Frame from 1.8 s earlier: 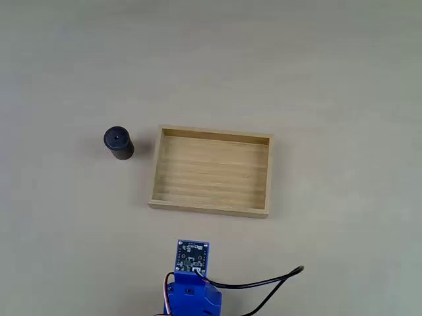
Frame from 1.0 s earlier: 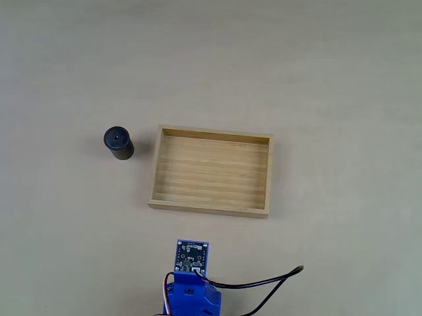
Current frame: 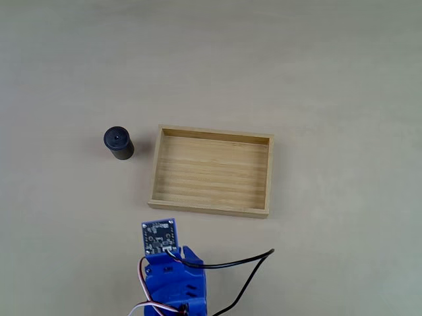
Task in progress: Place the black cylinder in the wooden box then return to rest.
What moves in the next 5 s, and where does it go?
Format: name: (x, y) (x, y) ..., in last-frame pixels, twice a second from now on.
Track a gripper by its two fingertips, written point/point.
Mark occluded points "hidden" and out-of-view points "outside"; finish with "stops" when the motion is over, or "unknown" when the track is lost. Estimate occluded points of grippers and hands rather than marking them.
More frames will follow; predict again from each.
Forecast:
blue robot gripper: (177, 248)/(185, 247) (149, 221)/(166, 217) (138, 196)/(161, 192) (124, 175)/(151, 169) (117, 161)/(147, 154) (113, 154)/(144, 146) (109, 151)/(141, 143) (106, 149)/(137, 140) (104, 144)/(135, 135) (103, 144)/(133, 135) (104, 142)/(131, 133)

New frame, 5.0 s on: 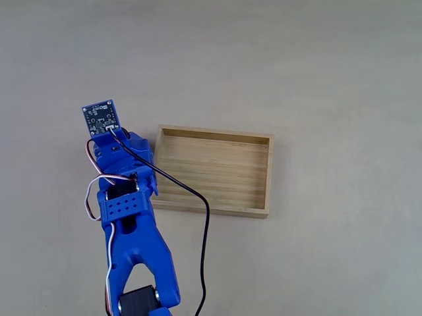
black cylinder: (119, 144) (118, 140) (117, 139) (117, 127) (130, 123) (165, 134) (190, 142) hidden hidden hidden hidden
blue robot gripper: (104, 142)/(131, 133) (105, 140)/(131, 132) (105, 140)/(131, 132) (105, 126)/(131, 119) (117, 122)/(144, 116) (152, 130)/(180, 127) (181, 140)/(209, 140) (188, 150)/(216, 152) (191, 161)/(218, 163) (198, 165)/(225, 167) (200, 164)/(226, 167)

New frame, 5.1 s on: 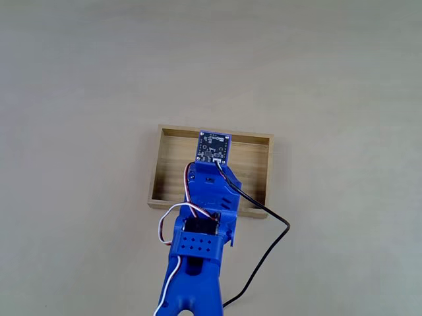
blue robot gripper: (200, 164)/(226, 167) (199, 166)/(225, 168) (195, 166)/(226, 168) (193, 164)/(226, 166) (193, 156)/(226, 157) (193, 164)/(218, 165) (195, 200)/(209, 201) (199, 233)/(208, 235) (199, 256)/(205, 258) (198, 272)/(203, 273) (197, 279)/(203, 280)

